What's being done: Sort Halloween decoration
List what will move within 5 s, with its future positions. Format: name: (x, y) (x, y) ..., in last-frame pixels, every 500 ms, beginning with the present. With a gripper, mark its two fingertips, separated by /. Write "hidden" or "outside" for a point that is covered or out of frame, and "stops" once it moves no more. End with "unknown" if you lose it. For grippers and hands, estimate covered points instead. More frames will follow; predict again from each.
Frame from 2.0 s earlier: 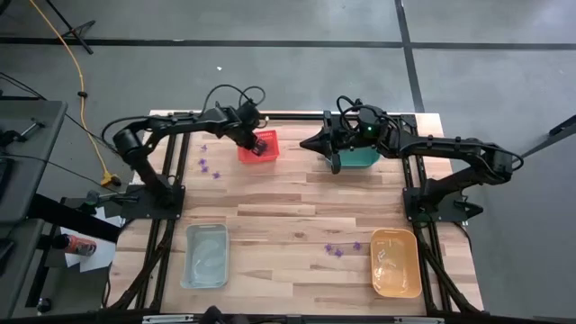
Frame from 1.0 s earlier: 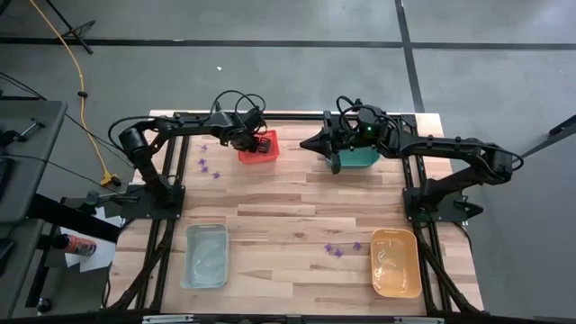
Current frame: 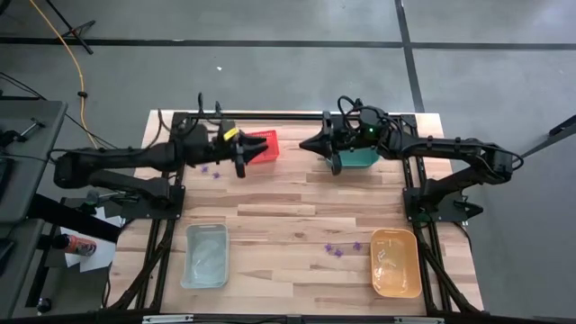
robot's left gripper: (266, 139)/(268, 145) (267, 144)/(268, 151) (265, 137)/(265, 137) (210, 124)/(210, 124) (204, 141)/(204, 141) (202, 142)/(205, 146) (201, 142)/(203, 147) (201, 143)/(203, 148) (205, 131)/(208, 135) (204, 139)/(208, 142) (204, 138)/(207, 141)

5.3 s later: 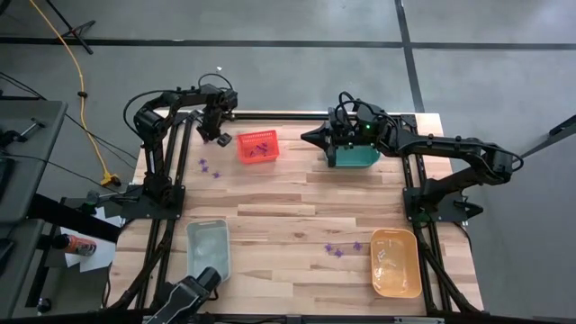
purple toy spider: (206, 142) (213, 134) (233, 141) (252, 148) (258, 150) stops
robot's left gripper: (204, 140)/(205, 141) (213, 132)/(213, 132) (248, 126)/(248, 126) (258, 150)/(258, 150) (262, 134)/(262, 134) (254, 146)/(254, 146) (250, 145)/(255, 150) (267, 137)/(269, 145) (251, 136)/(252, 146) stops
robot's right gripper: (301, 137)/(301, 137) (302, 139)/(302, 139) (301, 139)/(301, 139) (300, 149)/(300, 149) (299, 145)/(299, 145) (300, 140)/(300, 140) (300, 145)/(300, 145) (320, 189)/(320, 189) (342, 242)/(342, 232) (340, 261)/(342, 247) (338, 260)/(340, 250)

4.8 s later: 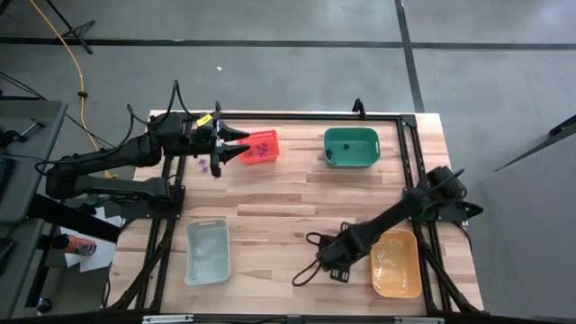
purple toy spider: hidden hidden hidden (257, 225) (222, 238) (220, 236) (216, 235) (200, 242) stops
robot's left gripper: (249, 136)/(250, 146) (243, 134)/(243, 145) (233, 133)/(233, 144) (236, 130)/(234, 141) (236, 122)/(236, 132) (236, 122)/(236, 132) (236, 122)/(236, 132) (236, 122)/(236, 132) (238, 124)/(238, 134) (269, 144)/(269, 154) (273, 153)/(271, 162)
robot's right gripper: (337, 263)/(340, 250) (340, 255)/(340, 254) (323, 237)/(323, 237) (259, 222)/(259, 222) (220, 240)/(220, 240) (220, 242)/(220, 242) (220, 244)/(219, 232) (232, 220)/(229, 208) (293, 212)/(291, 200) (305, 179)/(306, 168) (303, 154)/(305, 143)

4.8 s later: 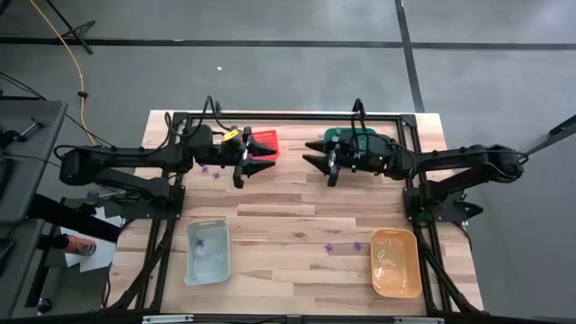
purple toy spider: (216, 175) (216, 175) (216, 175) (216, 175) hidden hidden hidden hidden hidden (250, 176) (259, 174)
robot's left gripper: (277, 153)/(276, 162) (273, 149)/(272, 157) (219, 159)/(227, 164) (215, 171)/(222, 176) (217, 174)/(217, 175) (220, 160)/(220, 160) (206, 166)/(210, 169) (206, 173)/(214, 177) (214, 180)/(217, 182) (241, 184)/(241, 184) (260, 180)/(260, 180)
robot's right gripper: (303, 157)/(305, 146) (303, 156)/(305, 144) (307, 167)/(310, 156) (307, 166)/(310, 156) (306, 169)/(310, 161) (304, 174)/(306, 166) (304, 169)/(308, 160) (305, 170)/(308, 160) (306, 172)/(309, 162) (303, 175)/(305, 164) (305, 175)/(303, 163)

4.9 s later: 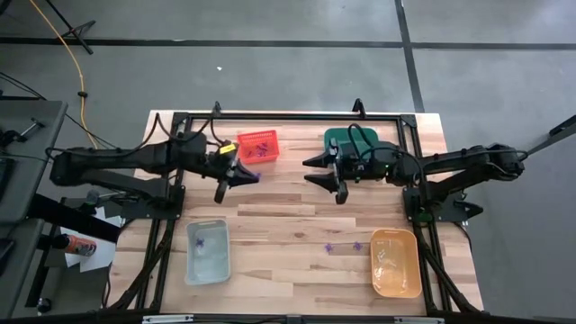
purple toy spider: (258, 175) (261, 173) (239, 198) hidden hidden (212, 266) stops
robot's left gripper: (259, 180)/(259, 180) (262, 178)/(262, 178) (237, 201)/(237, 202) (202, 250)/(202, 250) (200, 253)/(199, 258) (222, 215)/(224, 225) (251, 162)/(254, 171) (251, 154)/(255, 162) stops
robot's right gripper: (305, 176)/(303, 163) (305, 175)/(303, 162) (304, 176)/(303, 164) (304, 178)/(303, 166) (303, 179)/(303, 167) (304, 181)/(303, 169) (315, 207)/(314, 195) (327, 238)/(332, 228) (332, 251)/(338, 241) stops

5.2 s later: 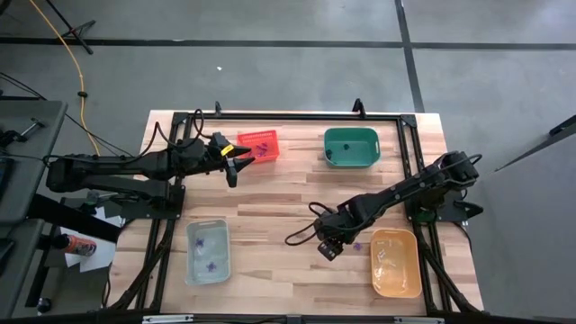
purple toy spider: hidden hidden hidden hidden hidden (267, 222) (229, 235) (207, 242) stops
robot's left gripper: (251, 151)/(255, 158) (250, 152)/(254, 159) (250, 153)/(254, 159) (250, 147)/(254, 154) (245, 123)/(250, 130) (236, 135)/(236, 143) (216, 128)/(215, 138) (216, 128)/(215, 137) (213, 119)/(215, 128) (206, 106)/(210, 112) (226, 143)/(224, 150)
robot's right gripper: (333, 250)/(341, 242) (333, 248)/(343, 241) (327, 248)/(336, 241) (330, 251)/(337, 244) (329, 234)/(329, 234) (270, 219)/(270, 219) (219, 237)/(219, 237) (211, 240)/(211, 239) (210, 231)/(212, 219) (223, 237)/(222, 225) (222, 229)/(221, 216)

